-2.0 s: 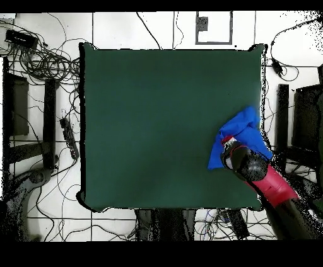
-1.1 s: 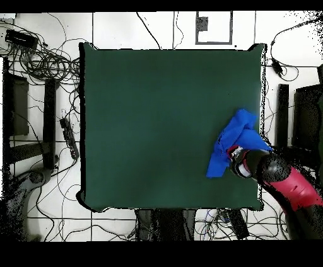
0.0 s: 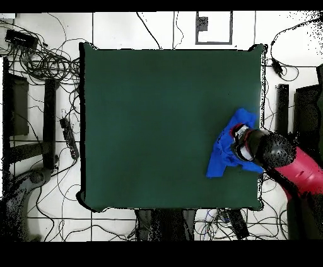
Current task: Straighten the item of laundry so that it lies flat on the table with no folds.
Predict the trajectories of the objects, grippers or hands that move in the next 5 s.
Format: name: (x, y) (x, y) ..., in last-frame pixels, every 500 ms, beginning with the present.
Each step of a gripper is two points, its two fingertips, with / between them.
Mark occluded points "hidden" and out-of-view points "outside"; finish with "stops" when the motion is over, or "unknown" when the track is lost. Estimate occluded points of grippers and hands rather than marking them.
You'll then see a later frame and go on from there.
gripper: (237, 131)/(243, 139) (221, 118)/(227, 126) (211, 111)/(217, 119) (209, 128)/(215, 135) (207, 131)/(213, 138) (205, 142)/(211, 149) (209, 153)/(216, 161) (217, 155)/(224, 163) (219, 152)/(226, 160) (221, 152)/(227, 159) (221, 150)/(227, 158)

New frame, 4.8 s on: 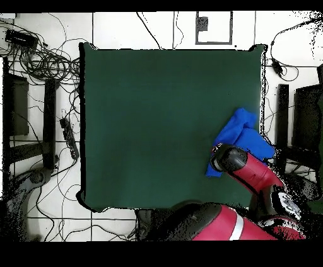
gripper: (221, 150)/(227, 158) (221, 151)/(227, 158) (220, 151)/(226, 158) (220, 151)/(226, 158) (218, 148)/(224, 155) (215, 144)/(221, 152) (219, 139)/(225, 148) (232, 131)/(238, 139) (231, 129)/(236, 137) (224, 121)/(230, 129) (218, 121)/(224, 129)

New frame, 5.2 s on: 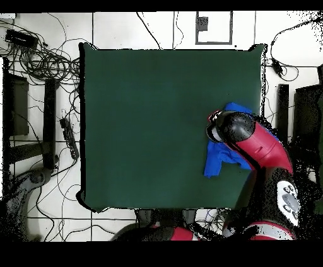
gripper: (218, 120)/(224, 128) (218, 118)/(224, 126) (218, 115)/(223, 124) (214, 112)/(219, 121) (210, 110)/(215, 119) (205, 119)/(210, 127) (201, 127)/(207, 134) (197, 139)/(203, 145) (195, 147)/(203, 154) (201, 143)/(208, 149) (203, 139)/(211, 145)

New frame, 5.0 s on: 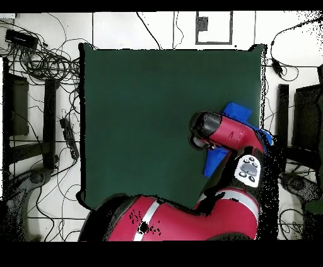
blue shirt: (236, 140) (236, 140) (236, 140) (236, 140) (235, 139) (232, 138) (212, 127) (198, 119) (190, 115) (188, 114) (186, 115)
gripper: (203, 139)/(211, 145) (204, 140)/(212, 146) (204, 140)/(212, 146) (207, 140)/(214, 145) (210, 141)/(210, 141) (201, 136)/(201, 136) (183, 119)/(183, 119) (173, 104)/(173, 104) (168, 95)/(168, 95) (163, 98)/(163, 98) (161, 93)/(163, 102)

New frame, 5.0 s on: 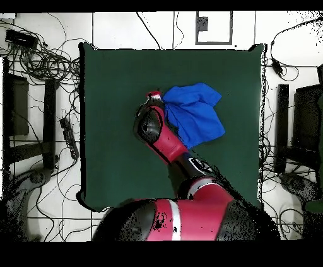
blue shirt: (187, 114) (183, 124) (184, 129) stops
gripper: (161, 90)/(163, 99) (153, 127)/(157, 135) (181, 158)/(185, 167) (216, 164)/(220, 173) (232, 162)/(234, 172) (226, 147)/(229, 156) (213, 138)/(216, 147) (199, 137)/(204, 145) (194, 143)/(199, 150) (195, 147)/(201, 153) (196, 146)/(201, 151)

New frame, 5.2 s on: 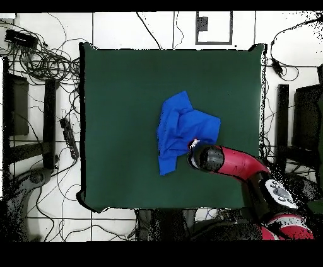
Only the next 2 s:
blue shirt: (185, 130) (186, 131) (188, 132) (199, 136) (216, 142)
gripper: (199, 147)/(199, 147) (199, 147)/(199, 147) (202, 148)/(202, 148) (222, 151)/(222, 151) (241, 155)/(241, 155)

